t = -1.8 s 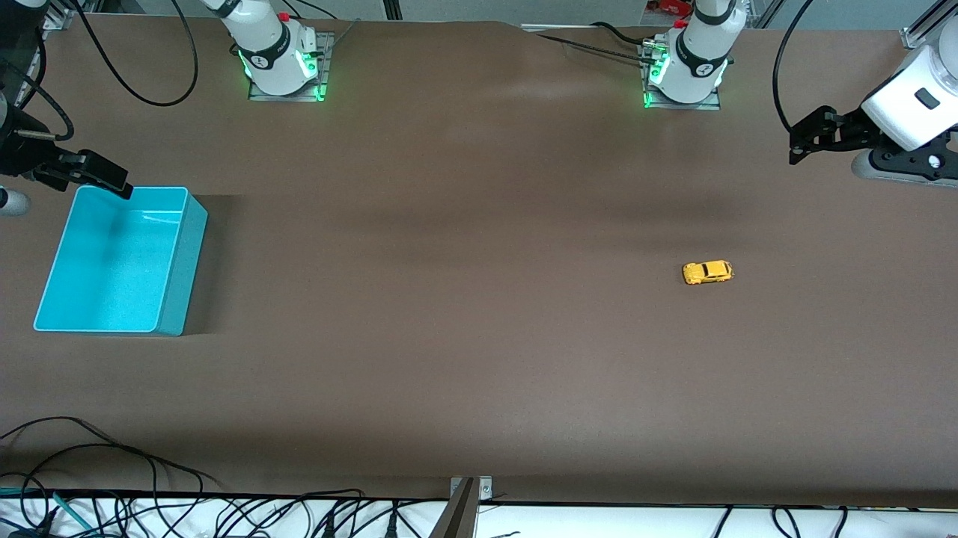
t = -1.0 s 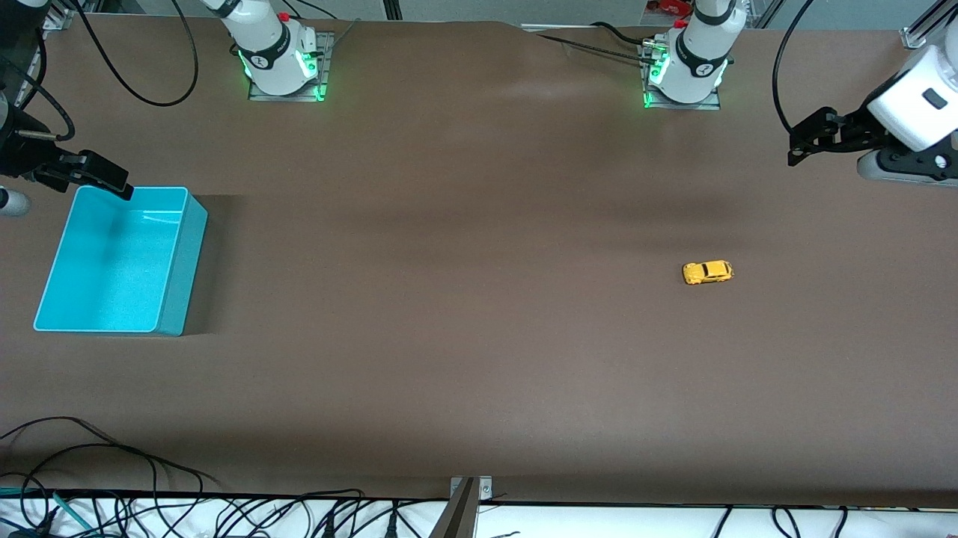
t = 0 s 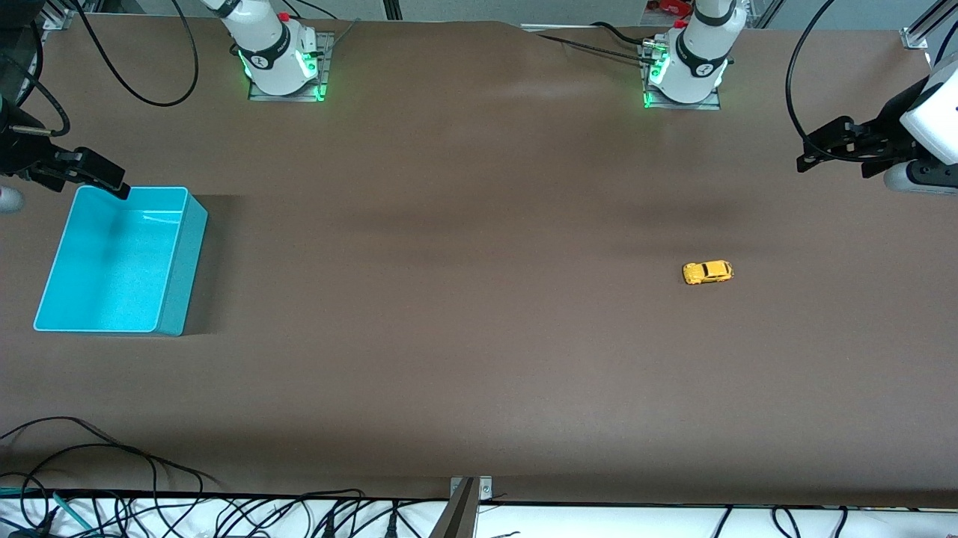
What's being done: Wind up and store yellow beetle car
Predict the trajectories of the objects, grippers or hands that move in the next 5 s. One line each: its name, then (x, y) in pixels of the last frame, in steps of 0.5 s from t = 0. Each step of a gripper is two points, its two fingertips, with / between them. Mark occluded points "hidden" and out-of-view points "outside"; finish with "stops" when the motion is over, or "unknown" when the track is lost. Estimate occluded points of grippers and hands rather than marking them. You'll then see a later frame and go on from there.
robot's left gripper: (802, 164)/(861, 170) (801, 164)/(860, 170) (801, 164)/(860, 170) (799, 165)/(862, 170) (800, 165)/(862, 170) (800, 165)/(862, 170) (801, 170)/(863, 175) (792, 203)/(849, 206) (772, 231)/(824, 233) (749, 248)/(797, 250) (730, 257)/(775, 259)

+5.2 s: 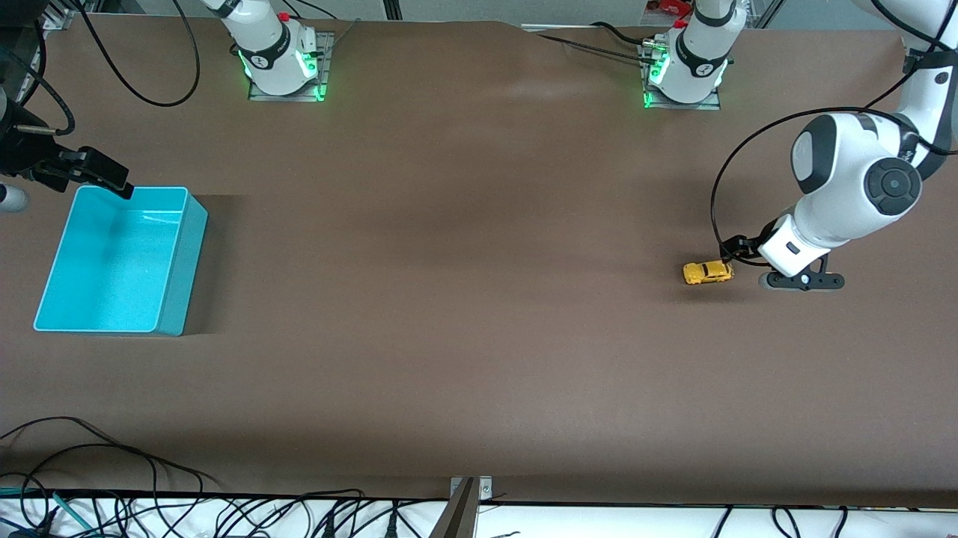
yellow toy beetle car: (708, 272) (708, 272) (708, 272) (708, 272) (708, 272) (708, 272) (708, 271) (711, 271) (723, 271) (741, 271) (754, 272)
robot's left gripper: (725, 257)/(769, 258) (714, 245)/(754, 262) (718, 242)/(746, 273) (714, 245)/(729, 282) (710, 247)/(721, 283) (712, 260)/(716, 276) (713, 261)/(715, 277) (715, 261)/(716, 277) (730, 262)/(733, 278) (754, 262)/(757, 278) (760, 263)/(762, 279)

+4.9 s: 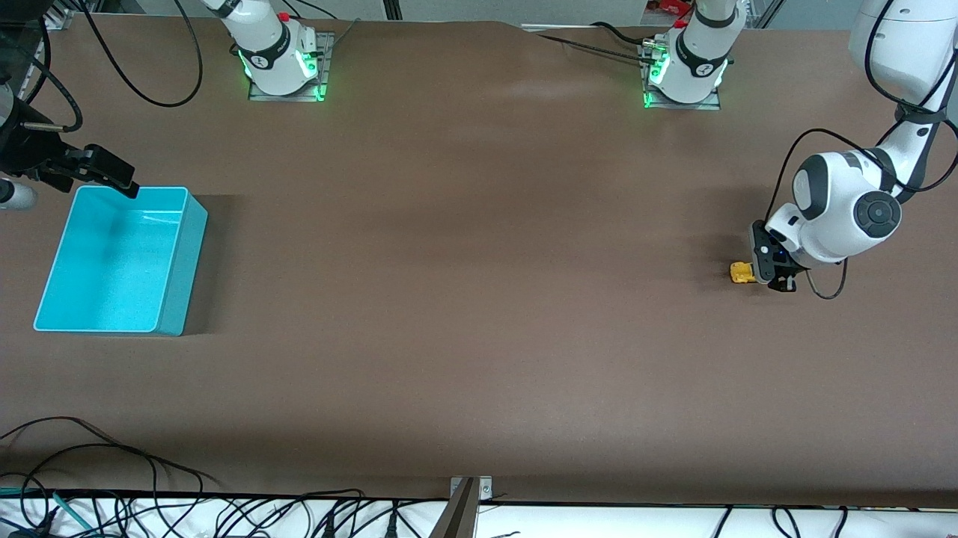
yellow toy beetle car: (754, 272) (754, 273) (747, 273) (693, 269) (582, 260) (490, 253) (419, 248) (349, 244) stops
robot's left gripper: (759, 263)/(762, 278) (760, 264)/(766, 298) (760, 264)/(767, 301) (765, 244)/(772, 283) (770, 238)/(777, 278) (772, 246)/(781, 285) (785, 248)/(797, 289) (814, 235)/(832, 280) (839, 191)/(875, 238) (846, 151)/(901, 187) (829, 146)/(893, 163)
robot's right gripper: (74, 188)/(133, 192) (74, 188)/(133, 192) (74, 188)/(133, 192) (74, 188)/(133, 192) (74, 188)/(133, 192) (74, 188)/(133, 192) (72, 188)/(132, 192) (95, 195)/(147, 209) (170, 201)/(209, 230) (253, 203)/(274, 243) (304, 215)/(309, 258)

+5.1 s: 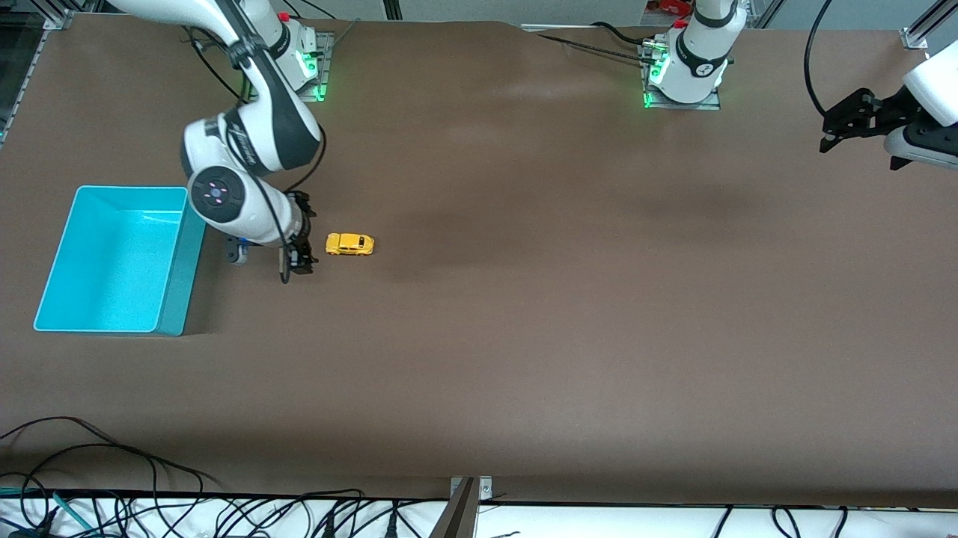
yellow toy beetle car: (349, 244) (349, 244) (349, 243) (349, 237) (339, 239) (270, 247) (168, 247) (117, 235) (129, 241) (137, 241) (142, 241)
robot's right gripper: (314, 219)/(316, 261) (336, 218)/(333, 256) (354, 216)/(351, 252) (358, 228)/(356, 247) (344, 232)/(343, 251) (272, 241)/(274, 263) (162, 240)/(174, 260) (113, 229)/(129, 244) (129, 236)/(142, 250) (118, 232)/(141, 258) (61, 217)/(90, 250)

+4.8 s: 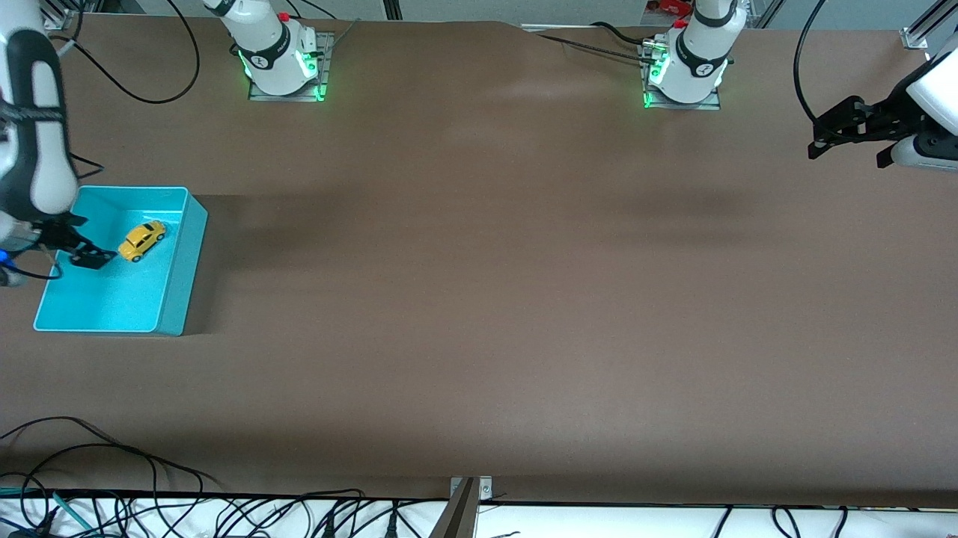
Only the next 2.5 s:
robot's right gripper: (87, 225)/(114, 256) (46, 221)/(79, 254) (72, 228)/(115, 250) (85, 196)/(140, 207) (64, 177)/(120, 186) (58, 172)/(117, 176)

